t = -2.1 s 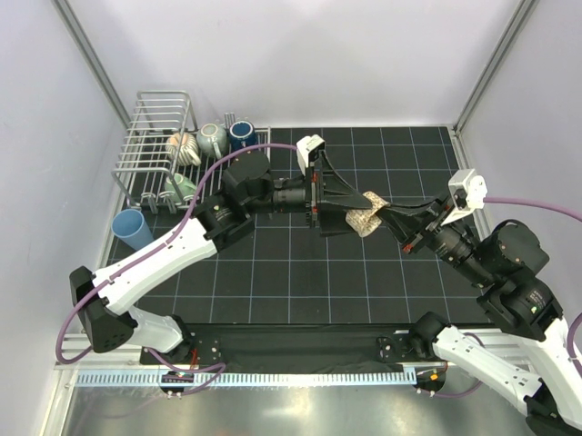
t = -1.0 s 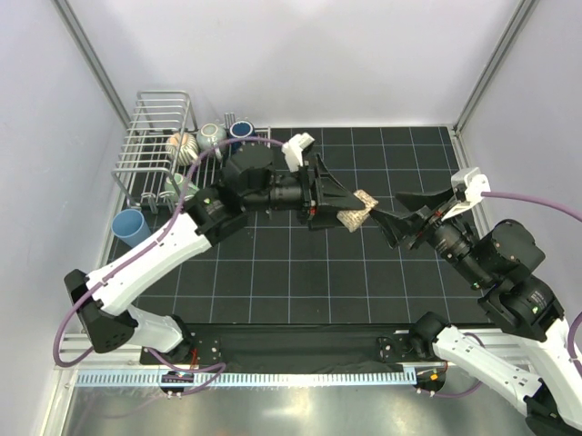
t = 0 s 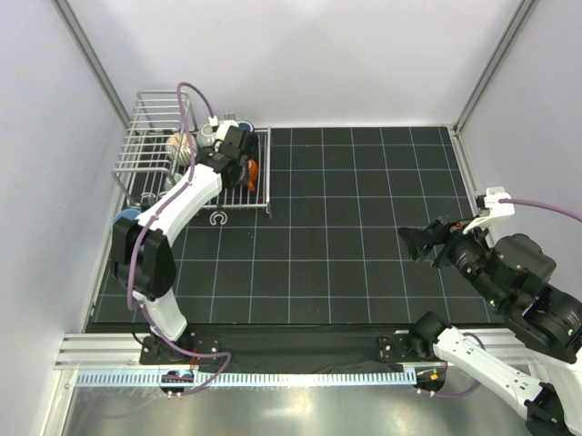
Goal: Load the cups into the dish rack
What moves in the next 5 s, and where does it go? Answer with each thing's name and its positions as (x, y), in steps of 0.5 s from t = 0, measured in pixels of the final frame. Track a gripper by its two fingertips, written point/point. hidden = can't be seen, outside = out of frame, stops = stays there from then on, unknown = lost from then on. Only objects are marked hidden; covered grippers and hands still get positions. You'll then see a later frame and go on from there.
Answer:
robot's left gripper: (213, 179)/(235, 176) (202, 175)/(222, 173) (198, 173)/(217, 170) (199, 175)/(218, 172) (198, 177)/(221, 173) (218, 164)/(245, 161) (168, 180)/(197, 169) (109, 239)/(127, 218) (107, 248)/(119, 227) (116, 250)/(127, 231) (123, 243)/(123, 242)
robot's right gripper: (400, 226)/(427, 223) (405, 227)/(433, 225) (399, 225)/(427, 224) (399, 224)/(426, 224) (399, 225)/(426, 225) (402, 229)/(428, 229) (378, 227)/(404, 223) (361, 230)/(386, 223) stops

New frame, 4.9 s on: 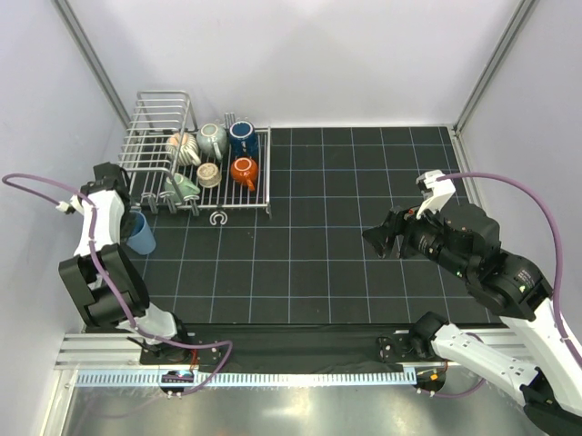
light blue plastic tumbler: (137, 233) (169, 229) (210, 223) (258, 176) (302, 180) (312, 187) (314, 192) (311, 193) (299, 190) (286, 181) (259, 157)
robot's left gripper: (123, 243)/(124, 242) (137, 250)/(137, 249) (189, 243)/(190, 242) (236, 181)/(236, 180) (289, 183)/(289, 183) (294, 190)/(294, 190) (297, 193)/(297, 193) (297, 192)/(297, 191) (291, 188)/(291, 188) (258, 225)/(266, 211) (183, 232)/(200, 214)
robot's right gripper: (364, 231)/(388, 224) (352, 234)/(376, 226) (337, 243)/(360, 235) (320, 247)/(339, 236) (331, 228)/(340, 204) (339, 216)/(347, 190) (330, 204)/(336, 185) (326, 201)/(330, 185) (315, 184)/(320, 171) (297, 171)/(305, 160) (261, 148)/(278, 139)

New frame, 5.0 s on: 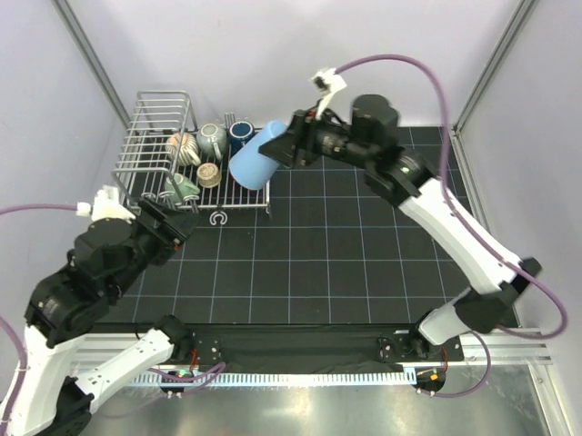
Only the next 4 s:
light blue plastic tumbler: (258, 156) (226, 175) (229, 180) stops
robot's left gripper: (183, 232)/(200, 214) (158, 231)/(189, 213) (149, 229)/(184, 216) (151, 223)/(190, 214) (149, 223)/(189, 215) (148, 223)/(188, 215) (144, 223)/(185, 214) (151, 222)/(189, 210) (222, 234)/(251, 221)
robot's right gripper: (261, 148)/(278, 139) (216, 167)/(235, 156) (216, 177)/(233, 164) (214, 179)/(231, 165) (215, 184)/(231, 171) (214, 185)/(232, 170) (213, 186)/(236, 168) (227, 165)/(256, 146) (297, 219)/(327, 205)

